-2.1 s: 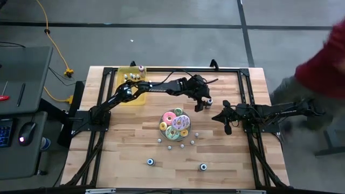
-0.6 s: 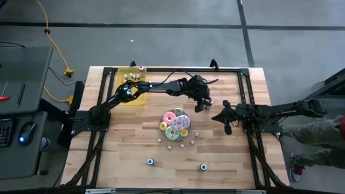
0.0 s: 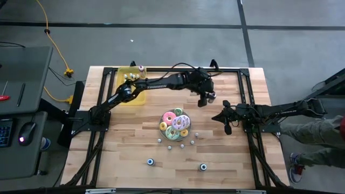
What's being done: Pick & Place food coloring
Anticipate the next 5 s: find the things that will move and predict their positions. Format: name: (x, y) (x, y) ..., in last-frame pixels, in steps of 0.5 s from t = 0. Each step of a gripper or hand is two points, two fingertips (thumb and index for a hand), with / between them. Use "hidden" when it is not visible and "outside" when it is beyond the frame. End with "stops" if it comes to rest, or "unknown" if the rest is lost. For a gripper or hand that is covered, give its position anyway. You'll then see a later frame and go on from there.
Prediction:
large food coloring bottle: (212, 98) (211, 95) (201, 91) (183, 88) hidden hidden hidden hidden hidden hidden hidden
robot's left gripper: (215, 94)/(215, 97) (214, 91)/(214, 95) (203, 90)/(202, 93) (187, 84)/(187, 88) (162, 77)/(164, 80) (140, 72)/(143, 73) (138, 71)/(141, 72) (141, 73)/(144, 73) (142, 71)/(145, 71) (142, 71)/(147, 73) (141, 67)/(147, 70)

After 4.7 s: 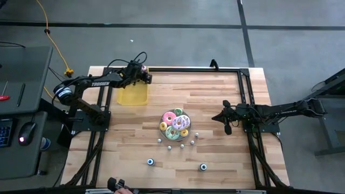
robot's left gripper: (142, 71)/(148, 73) (139, 64)/(146, 67) (140, 71)/(145, 77) (150, 109)/(153, 116) (150, 130)/(156, 135) (156, 137)/(162, 142) (156, 137)/(162, 143) (157, 136)/(162, 141) (158, 138)/(161, 142) (158, 139)/(160, 141) (158, 138)/(159, 139)

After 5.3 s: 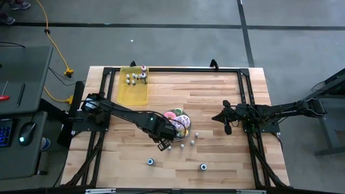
human hand: outside outside outside outside (118, 190)/(120, 185) (115, 186)/(118, 181) (115, 182)/(117, 177) (116, 181)/(118, 176) (116, 183)/(117, 178) outside outside
robot's left gripper: (157, 134)/(158, 135) (151, 116)/(152, 117) (141, 99)/(142, 99) (141, 93)/(142, 94) (138, 87)/(139, 88) (137, 82)/(137, 83) (136, 83)/(137, 84) (136, 81)/(138, 84) (136, 75)/(139, 79) (141, 66)/(144, 70) (156, 80)/(158, 85)

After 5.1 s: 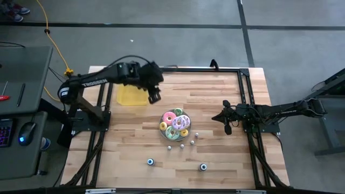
robot's left gripper: (158, 85)/(160, 90) (165, 112)/(168, 117) (165, 134)/(168, 138) (167, 140)/(170, 145) (167, 144)/(170, 149) (169, 144)/(171, 150) (168, 145)/(170, 150) (168, 146)/(170, 151) (169, 147)/(170, 149) (170, 146)/(170, 147) (169, 138)/(169, 140)

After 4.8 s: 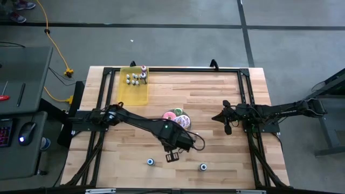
human hand: outside outside outside outside outside (103, 192)/(106, 187) (105, 187)/(108, 183) (108, 184)/(110, 180) (106, 185)/(109, 181) (100, 190)/(102, 186) (93, 193)/(97, 190)
robot's left gripper: (170, 143)/(170, 145) (171, 128)/(171, 129) (163, 110)/(163, 112) (142, 102)/(142, 103) (131, 89)/(132, 90) (125, 87)/(126, 87) (126, 87)/(127, 87) (127, 86)/(128, 86) (125, 85)/(129, 86) (125, 80)/(129, 82) (135, 73)/(139, 75)

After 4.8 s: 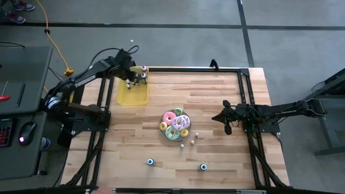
robot's left gripper: (132, 76)/(136, 77) (142, 72)/(146, 75) (159, 87)/(161, 91) (169, 118)/(172, 122) (175, 131)/(178, 135) (181, 141)/(182, 146) (180, 142)/(178, 147) (184, 144)/(180, 147) stops

